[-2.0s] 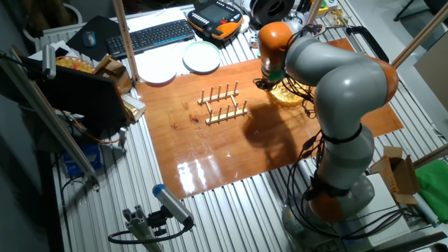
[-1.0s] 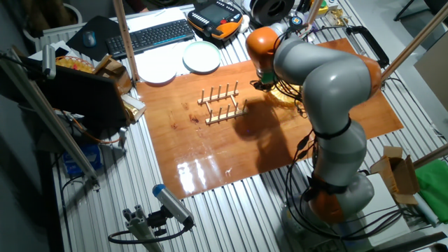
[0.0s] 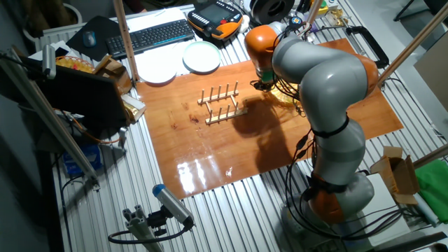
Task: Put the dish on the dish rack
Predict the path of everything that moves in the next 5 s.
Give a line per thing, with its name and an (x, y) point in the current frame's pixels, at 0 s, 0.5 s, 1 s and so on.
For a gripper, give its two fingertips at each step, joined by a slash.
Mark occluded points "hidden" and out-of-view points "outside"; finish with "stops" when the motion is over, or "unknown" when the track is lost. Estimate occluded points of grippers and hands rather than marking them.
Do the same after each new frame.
gripper: (266, 89)/(267, 89) (265, 91)/(268, 89) (263, 92)/(273, 88) (263, 93)/(273, 89) (264, 93)/(273, 89) (265, 92)/(273, 89) (267, 93)/(273, 90) (269, 92)/(271, 91) (270, 90)/(271, 89) (270, 85)/(271, 85) (272, 82)/(273, 81)

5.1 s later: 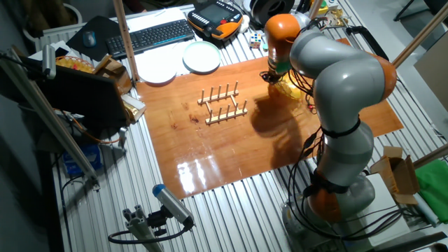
translucent amber dish: (288, 85) (284, 86) (282, 87) (281, 88) (280, 89) (275, 90) (270, 91) (267, 91) stops
gripper: (272, 82)/(273, 81) (270, 81)/(271, 81) (268, 83)/(269, 82) (267, 83)/(269, 83) (267, 83)/(269, 83) (264, 82)/(266, 82) (257, 81)/(258, 81) stops

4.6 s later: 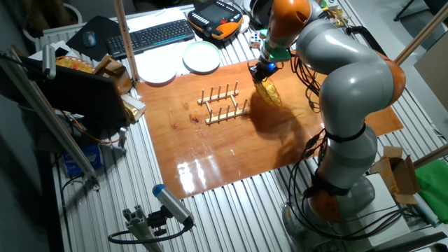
translucent amber dish: (267, 91) (264, 90) (260, 90) (259, 89) (257, 89) (257, 90) (258, 89) (257, 89) (254, 87) (249, 80) (245, 78)
gripper: (255, 82)/(256, 81) (255, 82)/(256, 82) (249, 79)/(250, 79) (248, 78)/(249, 78) (247, 77)/(248, 77) (248, 77)/(249, 77) (248, 77)/(249, 77) (248, 77)/(249, 77) (246, 74)/(247, 74) (241, 69)/(242, 69) (238, 67)/(239, 67)

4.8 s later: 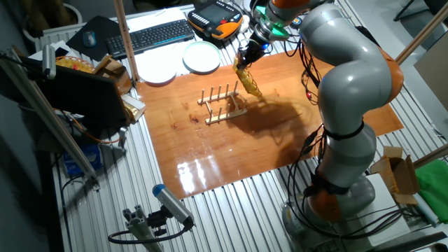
translucent amber dish: (247, 78) (242, 78) (236, 78) (233, 79) (234, 81) (237, 82) stops
gripper: (239, 68)/(240, 68) (236, 67)/(237, 67) (230, 67)/(231, 67) (228, 69)/(229, 69) (231, 70)/(231, 70) (233, 70)/(234, 70) stops

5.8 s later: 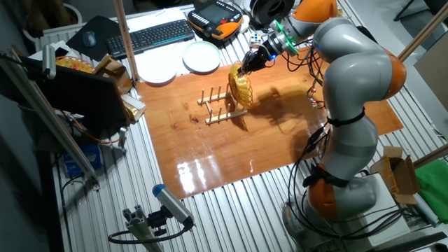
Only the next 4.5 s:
gripper: (239, 72)/(239, 73) (239, 73)/(240, 74) (239, 73)/(240, 74) (238, 72)/(241, 74) (237, 71)/(243, 75) (238, 71)/(244, 75) (240, 72)/(246, 75) (242, 73)/(249, 76) stops

